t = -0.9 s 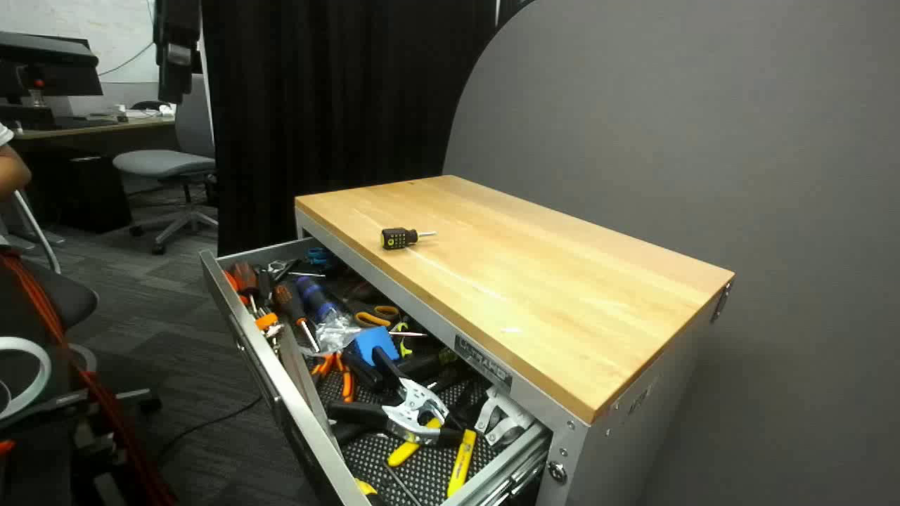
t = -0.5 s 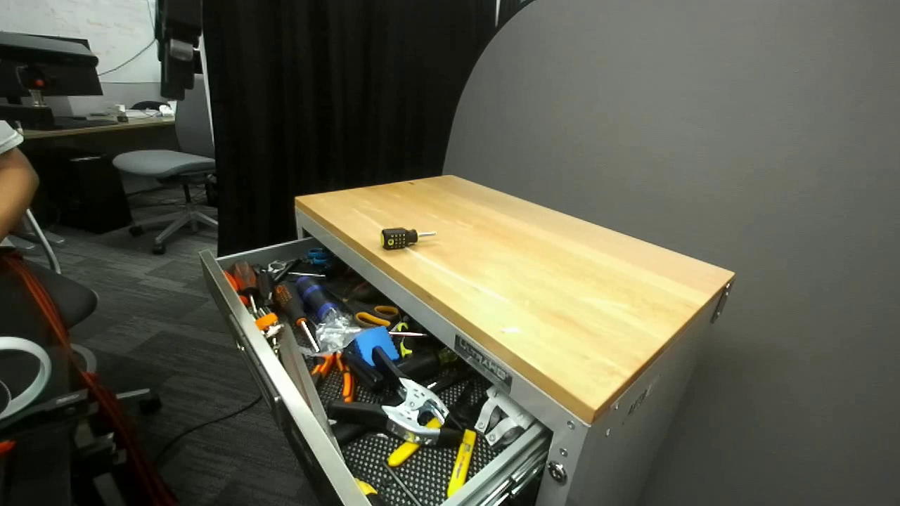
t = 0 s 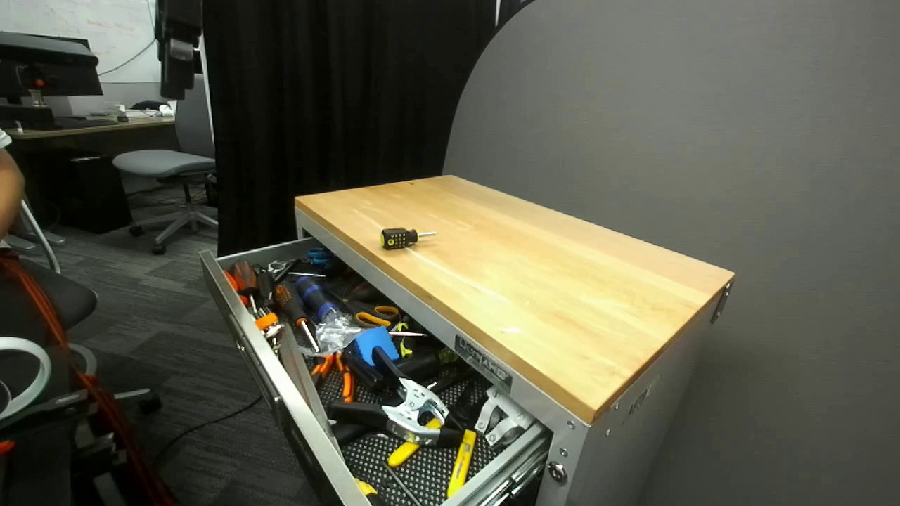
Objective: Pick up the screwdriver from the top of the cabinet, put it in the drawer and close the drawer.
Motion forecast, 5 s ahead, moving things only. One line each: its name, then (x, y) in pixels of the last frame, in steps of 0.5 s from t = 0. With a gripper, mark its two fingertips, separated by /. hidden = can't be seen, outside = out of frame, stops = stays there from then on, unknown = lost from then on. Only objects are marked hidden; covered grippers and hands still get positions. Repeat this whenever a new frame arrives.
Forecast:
black and yellow stubby screwdriver: (404, 238) (404, 238) (404, 238) (404, 238) (404, 238) (404, 238) (363, 243) (303, 250) (280, 269) (277, 294) (273, 319)
gripper: (181, 88)/(173, 98) (254, 131)/(240, 132) (351, 192)/(331, 186) (389, 220)/(371, 211) (407, 236)/(391, 228) (402, 244)/(396, 241) (375, 244)/(369, 241) (292, 253)/(289, 251) (269, 259)/(260, 253) (206, 287)/(193, 271) (193, 326)/(192, 319)

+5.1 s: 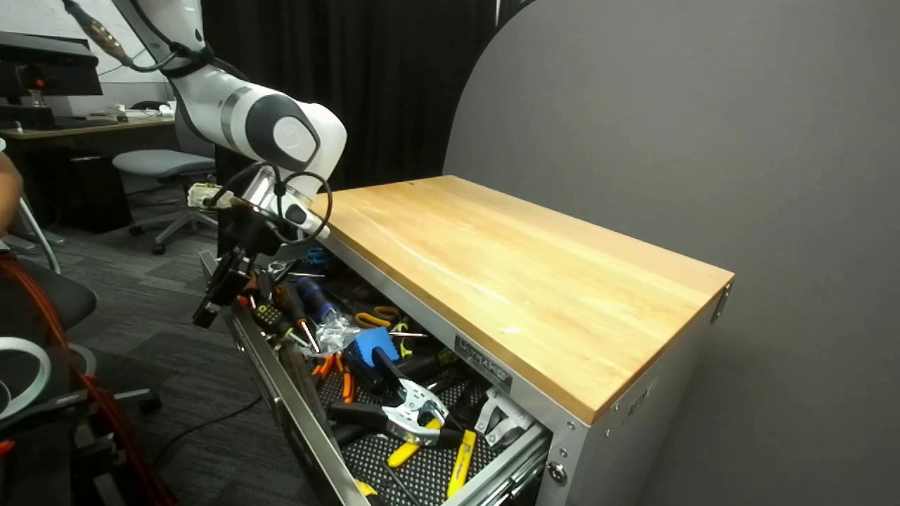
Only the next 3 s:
black and yellow stubby screwdriver: (273, 322) (299, 310) (333, 299) hidden hidden hidden hidden
metal tool drawer: (368, 377) (381, 375) (396, 370) (410, 366) (418, 364) stops
gripper: (199, 325)/(198, 320) (234, 312)/(234, 311) (281, 301)/(281, 300) (309, 292)/(309, 291) (326, 283)/(326, 282) (326, 279)/(325, 278) (321, 260)/(304, 254)

